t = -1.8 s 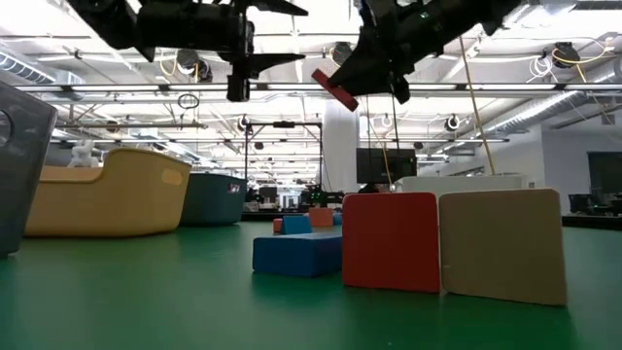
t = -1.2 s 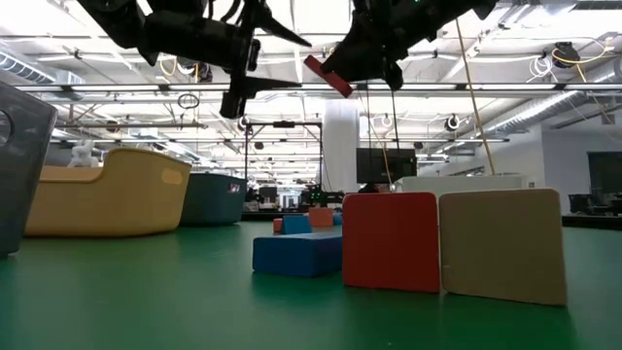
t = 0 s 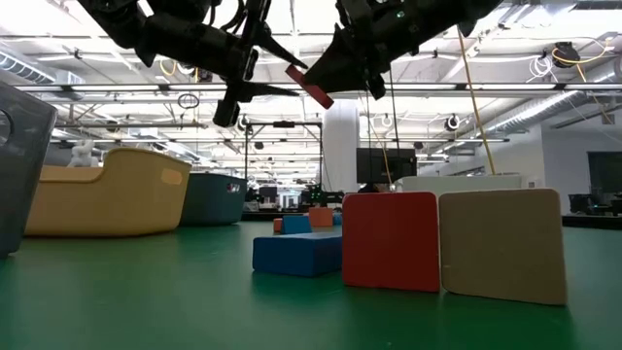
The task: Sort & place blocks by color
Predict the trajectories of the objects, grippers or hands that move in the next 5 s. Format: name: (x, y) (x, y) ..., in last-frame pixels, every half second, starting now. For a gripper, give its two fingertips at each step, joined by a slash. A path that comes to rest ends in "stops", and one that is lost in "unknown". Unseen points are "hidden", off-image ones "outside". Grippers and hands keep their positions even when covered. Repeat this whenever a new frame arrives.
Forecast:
flat red block: (309, 87) (307, 99) (308, 95) (264, 70) (168, 117) (72, 163) hidden hidden hidden hidden hidden
robot's left gripper: (300, 93)/(307, 71) (298, 97)/(301, 89) (300, 92)/(302, 84) (251, 66)/(254, 57) (86, 110)/(92, 104) (68, 140)/(85, 132) (140, 83)/(156, 55) (200, 32)/(204, 1) (175, 65)/(179, 37) (176, 70)/(180, 43) (181, 76)/(192, 52)
robot's right gripper: (307, 81)/(309, 85) (301, 94)/(306, 101) (345, 93)/(354, 115) (400, 87)/(412, 110) (470, 113)/(481, 144) (469, 115)/(480, 150) (495, 82)/(503, 125) outside outside outside outside

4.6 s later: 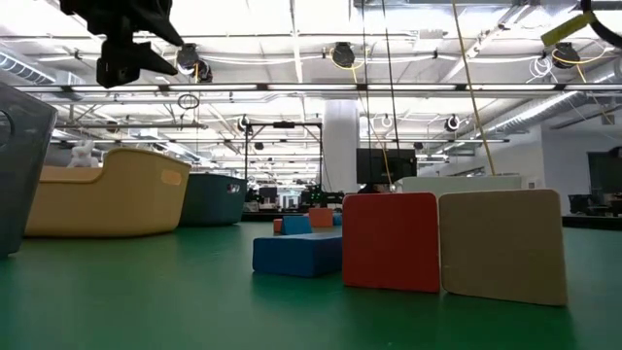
flat tan block: hidden hidden hidden hidden hidden hidden (581, 101) (438, 41) (431, 85) (429, 143) hidden
robot's left gripper: (178, 72)/(184, 47) (180, 76)/(192, 51) (181, 58)/(193, 31) (185, 68)/(198, 42) (186, 87)/(201, 62) (187, 87)/(201, 62) outside outside (254, 9)/outside (253, 37)/(260, 19) (249, 85)/(259, 71)
robot's right gripper: outside outside outside outside outside outside (540, 80)/(531, 89) (418, 30)/(424, 34) (421, 76)/(430, 78) (417, 139)/(426, 140) (413, 165)/(430, 169)

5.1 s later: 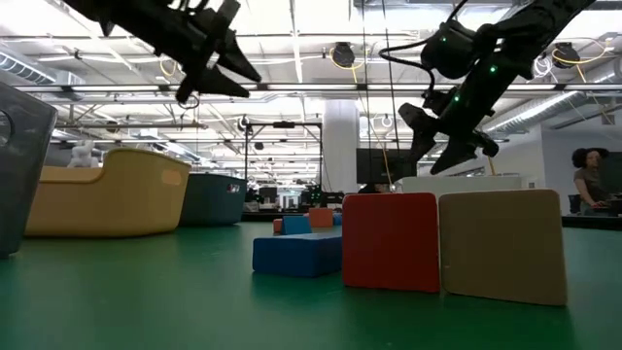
small orange block: (280, 226) (280, 226) (280, 226) (280, 226) (280, 226) (280, 226) (280, 226) (280, 226) hidden (291, 141) (228, 150)
robot's left gripper: (253, 94)/(263, 80) (254, 126)/(260, 113) (257, 152)/(256, 148) (283, 160)/(282, 158) (288, 190)/(289, 191) (290, 212)/(292, 217) (287, 222)/(289, 226) (286, 230)/(288, 233) (294, 212)/(298, 211) (285, 131)/(292, 127) (227, 146)/(237, 144)
robot's right gripper: (410, 165)/(429, 171) (407, 105)/(425, 125) (408, 68)/(423, 97) stops

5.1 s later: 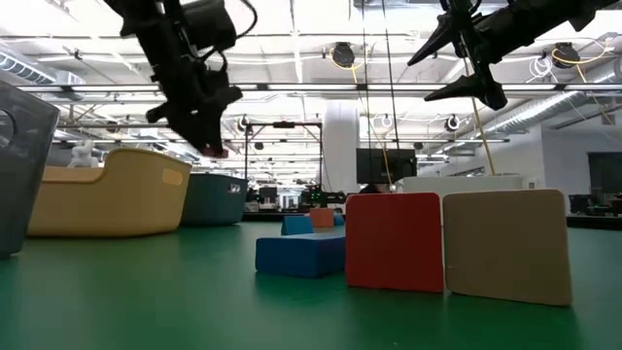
small orange block: (215, 152) (200, 166) hidden hidden hidden hidden hidden hidden hidden hidden hidden
flat dark blue block: (306, 254) (306, 254) (306, 254) (306, 254) (306, 254) (306, 254) (306, 254) (306, 254) (305, 254) (301, 258) (318, 221)
robot's left gripper: (212, 155)/(222, 154) (194, 165)/(208, 164) (202, 162)/(218, 160) (259, 113)/(269, 102) (286, 113)/(299, 93) (320, 119)/(361, 52) (305, 161)/(378, 106) (284, 200)/(343, 174) (291, 231)/(340, 230) (291, 257)/(333, 277) (287, 267)/(307, 272)

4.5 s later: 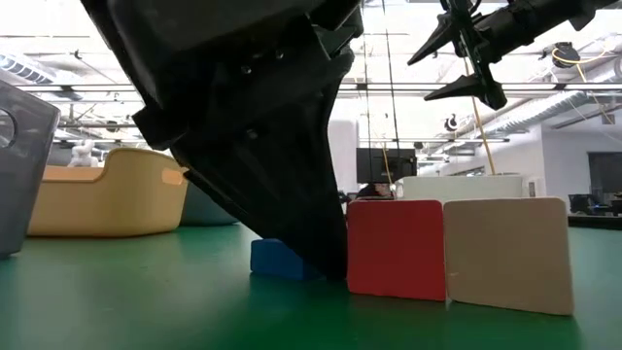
flat dark blue block: (301, 258) (318, 221) (328, 196) hidden hidden hidden hidden hidden hidden hidden hidden
robot's left gripper: (291, 257)/(333, 277) (287, 267)/(307, 272) (326, 149)/(344, 138) outside outside outside outside (126, 2)/outside (273, 30)/outside (373, 108)/(416, 46) (368, 197)/(387, 188)

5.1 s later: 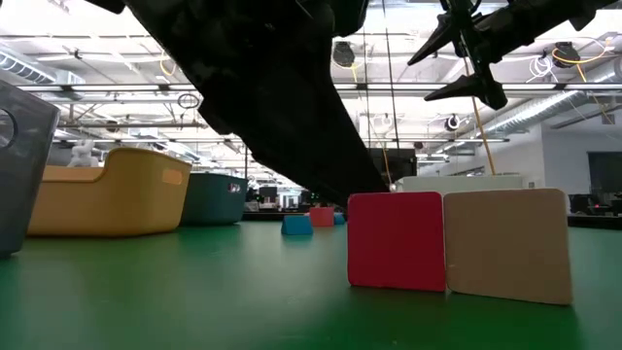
thick red block: (397, 242) (416, 243) (435, 243) (427, 236) (305, 195) (184, 154) (107, 146) (101, 171) hidden hidden hidden
thick tan block: (508, 247) (532, 250) (555, 254) (572, 256) (568, 252) (563, 248) stops
robot's left gripper: (365, 204)/(381, 196) (395, 211)/(408, 207) (401, 249)/(411, 253) (412, 227)/(415, 225) (314, 133)/(315, 131) (158, 100)/(155, 99) (127, 144)/(126, 143) (111, 171)/(114, 170) (142, 141)/(154, 127) (223, 107)/(229, 84) (272, 125)/(276, 105)

